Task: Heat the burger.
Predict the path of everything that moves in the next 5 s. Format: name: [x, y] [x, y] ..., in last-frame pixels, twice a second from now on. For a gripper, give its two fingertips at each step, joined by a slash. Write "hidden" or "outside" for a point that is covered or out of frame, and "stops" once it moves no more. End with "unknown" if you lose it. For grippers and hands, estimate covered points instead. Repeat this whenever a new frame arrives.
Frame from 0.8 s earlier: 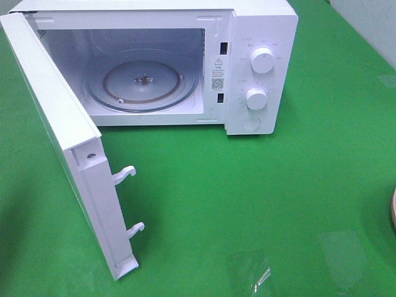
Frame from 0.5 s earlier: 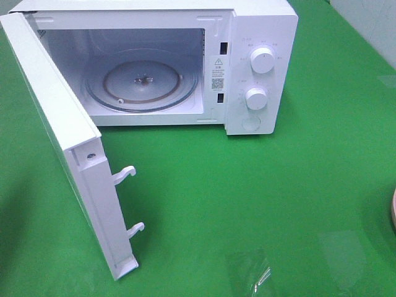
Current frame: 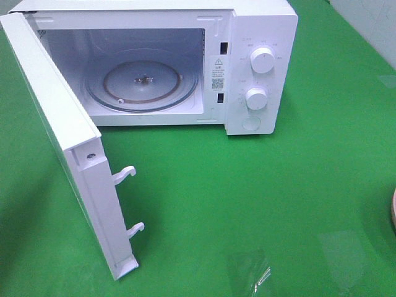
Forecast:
white microwave door: [66, 136] [69, 135] [91, 116] [113, 96] [126, 84] [127, 82] [128, 80] stops
black robot gripper: outside [30, 90]/[35, 124] [68, 89]/[73, 121] [107, 87]/[112, 118] [140, 81]/[147, 110] [171, 74]/[179, 101] [192, 75]/[200, 103] [199, 80]/[204, 105] [205, 90]/[207, 111] [200, 101]/[197, 122] [149, 117]/[139, 154]

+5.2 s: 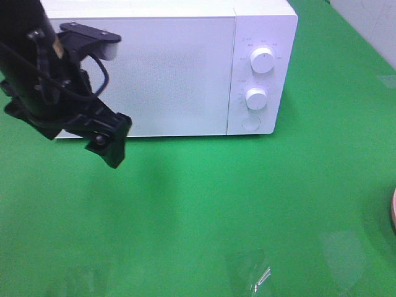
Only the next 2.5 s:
black robot gripper: [129, 124]/[116, 166] [20, 93]/[16, 128] outside outside outside outside

